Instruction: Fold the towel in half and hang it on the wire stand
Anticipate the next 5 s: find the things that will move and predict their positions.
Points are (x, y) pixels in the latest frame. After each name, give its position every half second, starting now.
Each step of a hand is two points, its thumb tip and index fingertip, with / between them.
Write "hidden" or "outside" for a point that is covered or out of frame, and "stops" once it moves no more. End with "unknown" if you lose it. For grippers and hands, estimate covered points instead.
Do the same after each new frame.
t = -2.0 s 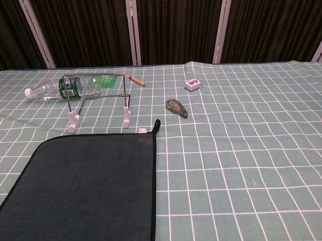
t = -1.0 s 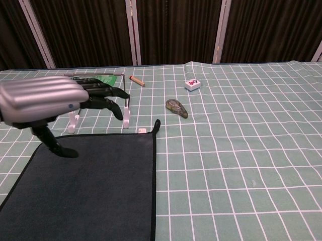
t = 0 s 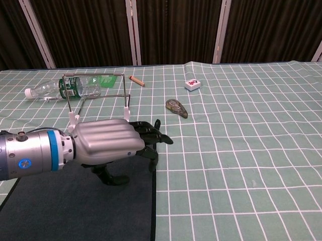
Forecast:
blue and dark grey towel: (85, 189) (85, 189) (85, 189) (83, 189) (79, 189) (67, 190) (53, 188) (49, 188) (45, 187) stops
five-fingered robot hand: (128, 179)/(151, 171) (141, 188)/(162, 179) (139, 189)/(156, 183) (137, 187)/(147, 183) (126, 181)/(133, 177) (92, 174)/(100, 171) (43, 183)/(55, 179) (28, 190)/(40, 187) (16, 192)/(28, 188) (10, 190)/(24, 185) (9, 185)/(41, 163)

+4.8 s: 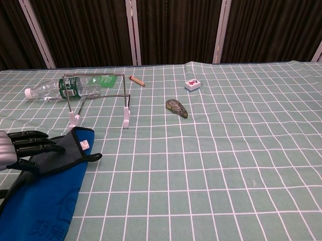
five-fingered robot hand: (9, 193)/(29, 183) (9, 170)/(65, 123) (78, 158)/(98, 146) (88, 161)/(103, 153) (74, 155)/(84, 149) (57, 148)/(62, 144) (32, 144)/(46, 133) (12, 133)/(39, 104) (4, 125)/(38, 78) (39, 134)/(70, 101) (67, 138)/(86, 121)

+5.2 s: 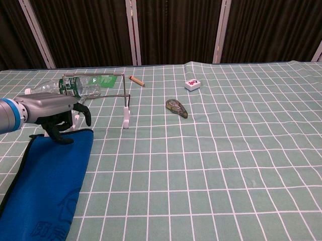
blue and dark grey towel: (44, 187) (44, 187) (44, 187) (44, 187) (43, 188) (43, 187) (46, 176) (54, 135) (58, 88) (68, 68) (83, 66)
five-fingered robot hand: (72, 141)/(89, 125) (75, 145)/(89, 130) (77, 147)/(90, 132) (78, 146)/(90, 132) (77, 148)/(81, 138) (74, 145)/(81, 136) (67, 130)/(74, 121) (41, 77)/(48, 67) (35, 32)/(41, 21) (53, 11)/(58, 2) (71, 8)/(75, 0)

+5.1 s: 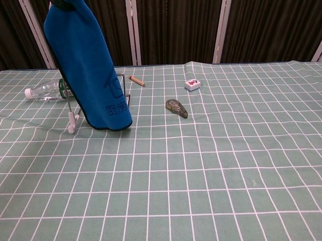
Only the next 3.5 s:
blue and dark grey towel: (86, 65) (77, 61) (85, 72) (88, 81) (89, 91) (91, 96) stops
five-fingered robot hand: (74, 9)/(77, 0) (62, 1)/(68, 0) (78, 17)/(86, 6) (97, 36)/(104, 25) (111, 60)/(118, 50) (118, 69)/(136, 37) (101, 44)/(104, 26) outside

